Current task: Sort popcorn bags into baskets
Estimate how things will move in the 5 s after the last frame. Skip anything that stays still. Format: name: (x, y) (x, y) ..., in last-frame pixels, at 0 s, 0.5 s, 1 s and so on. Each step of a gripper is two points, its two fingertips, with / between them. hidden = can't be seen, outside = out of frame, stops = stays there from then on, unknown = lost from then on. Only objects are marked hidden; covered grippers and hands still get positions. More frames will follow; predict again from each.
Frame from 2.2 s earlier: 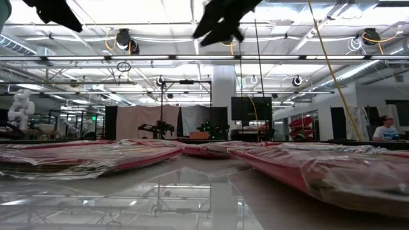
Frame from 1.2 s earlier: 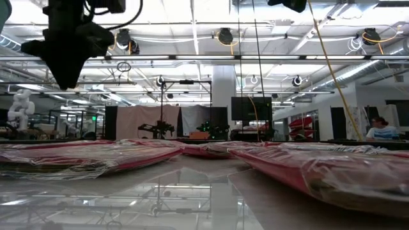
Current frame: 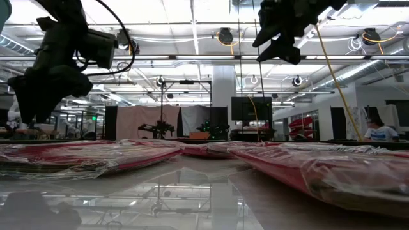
red wrapped popcorn bag: (63, 145) (63, 145) (67, 144) (81, 139) (101, 132) (160, 66) (187, 16) (204, 11) (207, 19) (201, 28) (191, 27)
robot's left gripper: (22, 120)/(36, 120) (17, 127)/(43, 126) (16, 143)/(38, 142) (27, 153)/(35, 153) (77, 131)/(78, 131) (141, 74)/(141, 73) (177, 29)/(178, 28) (192, 26)/(193, 25) (201, 25)/(202, 24) (187, 24)/(191, 8) (131, 19)/outside
robot's right gripper: (254, 46)/(258, 59) (255, 47)/(258, 59) (256, 44)/(259, 58) (256, 46)/(259, 59) (253, 52)/(258, 63) (228, 38)/(234, 51) (219, 4)/(223, 24) (214, 12)/(218, 30) (211, 20)/(212, 27) (214, 33)/(215, 34) (209, 28)/(209, 29)

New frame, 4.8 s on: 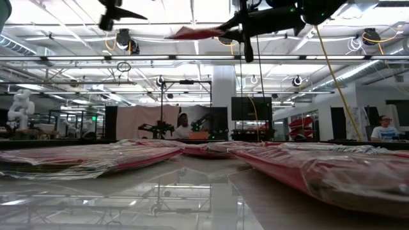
red wrapped popcorn bag: (196, 33) (185, 17) (182, 1) hidden hidden hidden hidden hidden hidden hidden hidden
robot's left gripper: (148, 19)/(154, 1) (119, 25)/(124, 4) (122, 20)/outside (124, 3)/outside (119, 2)/outside outside (106, 5)/outside outside outside outside outside
robot's right gripper: (212, 33)/(212, 34) (205, 15)/(206, 16) outside outside outside outside outside outside outside outside outside/(160, 0)

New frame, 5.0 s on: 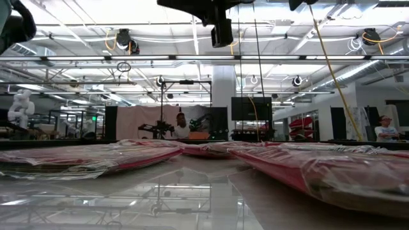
red wrapped popcorn bag: (327, 150) (327, 150) (327, 150) (327, 150) (327, 150) (327, 150) (327, 150) (327, 150) (326, 150) (311, 148) (276, 120)
robot's left gripper: outside outside outside outside outside outside (80, 16)/outside (104, 24)/(110, 9) (112, 29)/(118, 15) (115, 34)/(121, 19) (124, 32)/(129, 17)
robot's right gripper: outside/(160, 1) outside/(160, 5) outside (205, 2)/(216, 25) (280, 48)/(301, 61) (315, 93)/(343, 102) (350, 138)/(380, 145) (335, 134)/(359, 142) (339, 145)/(356, 150) (341, 151)/(346, 153) (303, 127)/(303, 127)

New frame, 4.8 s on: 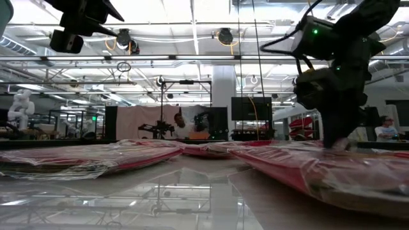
red wrapped popcorn bag: (299, 147) (249, 90) (233, 39) (222, 4) hidden hidden hidden hidden (193, 2) (168, 4) (147, 8)
robot's left gripper: (117, 36)/(123, 22) (134, 18)/(136, 2) (142, 9)/outside outside outside outside outside outside outside outside (133, 7)/(134, 5)
robot's right gripper: (327, 145)/(328, 145) (278, 88)/(278, 89) (250, 12)/(250, 13) outside outside outside outside outside outside (214, 19)/(214, 33) outside/(217, 15)

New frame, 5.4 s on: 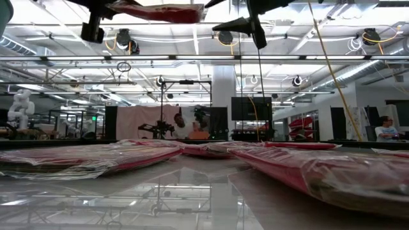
red wrapped popcorn bag: (157, 13) (170, 15) (175, 13) (173, 10) hidden hidden hidden hidden hidden hidden hidden
teal basket: (4, 15) (4, 15) (4, 15) (4, 15) (4, 15) (4, 15) (4, 15) (4, 15) (5, 19) (7, 24) (8, 30)
robot's left gripper: (142, 11)/(143, 9) (157, 14)/(158, 12) (155, 10)/(155, 5) (130, 19)/outside (145, 12)/outside outside outside outside outside outside outside
robot's right gripper: (205, 7)/(212, 28) (190, 5)/(194, 26) (191, 11)/(191, 13) (190, 4)/(191, 6) outside outside outside/(192, 4) outside/(193, 8) outside/(193, 6) outside outside

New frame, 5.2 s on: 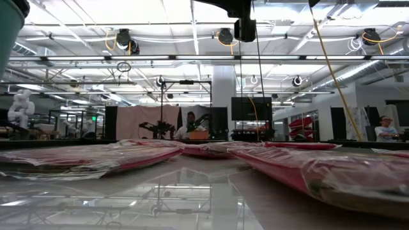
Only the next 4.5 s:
red wrapped popcorn bag: (301, 146) (301, 146) (301, 146) (301, 146) (301, 146) (301, 146) (301, 146) (301, 146) (298, 146) (288, 146)
robot's left gripper: outside outside outside outside outside (98, 19)/(103, 6) (130, 25)/(134, 12) (157, 8)/outside stops
robot's right gripper: outside outside outside outside/(197, 19) (229, 24)/(236, 37) (263, 59)/(271, 69) (291, 99)/(302, 106) (300, 125)/(311, 131) (308, 140)/(321, 145) (301, 129)/(315, 135)

